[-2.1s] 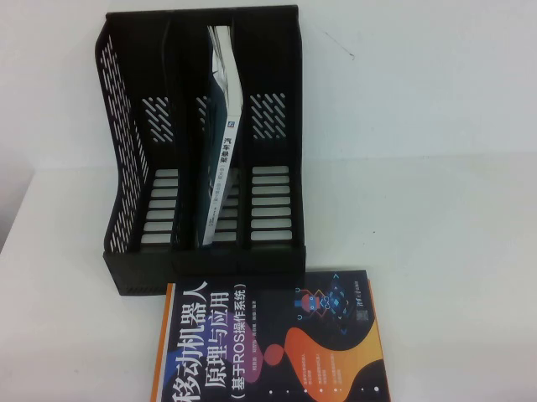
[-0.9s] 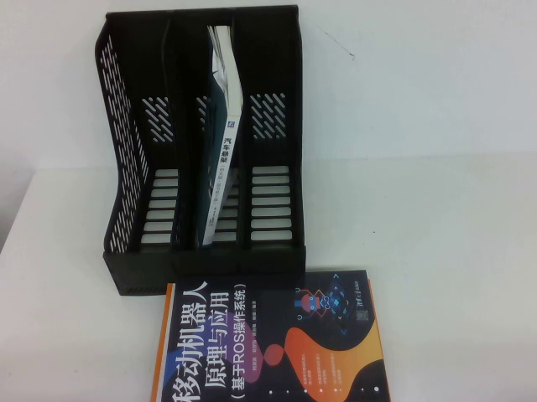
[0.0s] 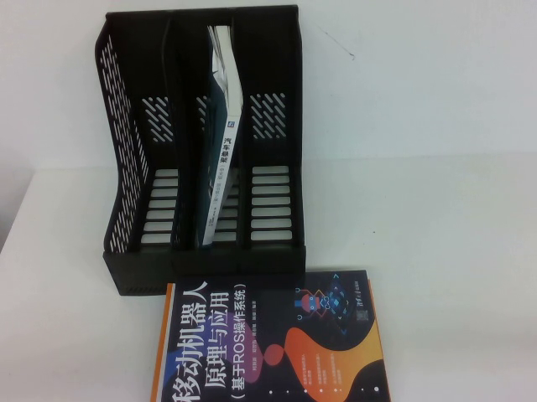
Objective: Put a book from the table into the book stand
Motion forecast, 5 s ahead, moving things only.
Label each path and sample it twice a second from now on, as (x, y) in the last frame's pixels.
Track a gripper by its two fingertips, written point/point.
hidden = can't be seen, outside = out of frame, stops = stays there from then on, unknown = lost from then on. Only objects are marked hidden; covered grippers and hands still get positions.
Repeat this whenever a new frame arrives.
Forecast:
robot's left gripper: outside outside outside outside outside (95, 327)/(96, 327) (113, 320)/(113, 320) (117, 311)/(117, 311) (116, 310)/(116, 310) (122, 284)/(122, 284) (115, 289)/(115, 289)
robot's right gripper: outside outside outside outside outside (460, 352)/(461, 352) (397, 353)/(397, 353) (368, 336)/(369, 336) (387, 337)/(387, 336) (346, 329)/(347, 329) (369, 334)/(370, 334)

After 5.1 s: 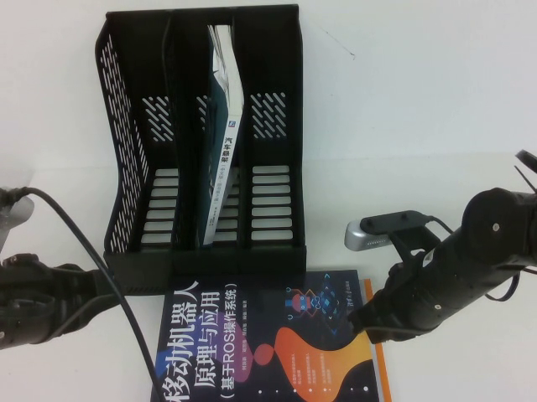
dark book with orange and purple cover art: (263, 342) (253, 342) (223, 343) (223, 343) (223, 343) (223, 343) (217, 343) (208, 343) (206, 343) (203, 343) (168, 310)
robot's left gripper: (115, 290)/(115, 290) (116, 291)/(116, 291) (103, 279)/(103, 279) (59, 289)/(59, 289) (86, 317)/(86, 317) (95, 351)/(111, 331) (118, 340)/(127, 321) (120, 340)/(127, 324) (122, 341)/(131, 316) (133, 334)/(136, 326) (97, 283)/(103, 278)
robot's right gripper: (372, 334)/(372, 334) (360, 337)/(361, 337) (328, 330)/(328, 330) (353, 263)/(353, 263) (364, 320)/(364, 320) (348, 332)/(348, 332) (331, 347)/(331, 347) (317, 351)/(317, 351) (313, 351)/(314, 351) (312, 351)/(312, 350) (327, 347)/(327, 347)

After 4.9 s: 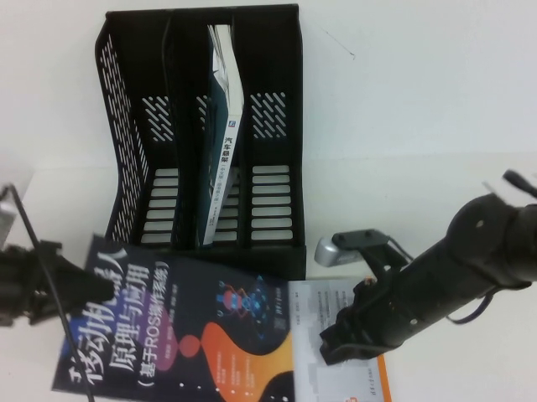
dark book with orange and purple cover art: (184, 328) (103, 234) (35, 76) (59, 85) (96, 127) (114, 141) (136, 149) (137, 150) (130, 149) stops
robot's left gripper: (107, 297)/(112, 292) (19, 176)/(28, 173) outside (5, 22)/(14, 17) (55, 81)/(65, 78) (65, 79)/(74, 76) (64, 63)/(81, 55) outside outside outside outside
robot's right gripper: (326, 354)/(326, 354) (332, 355)/(333, 355) (339, 369)/(339, 368) (341, 373)/(341, 373) (341, 373)/(341, 373) (341, 373)/(341, 373) (341, 352)/(341, 352) (471, 249)/(471, 248) outside outside outside

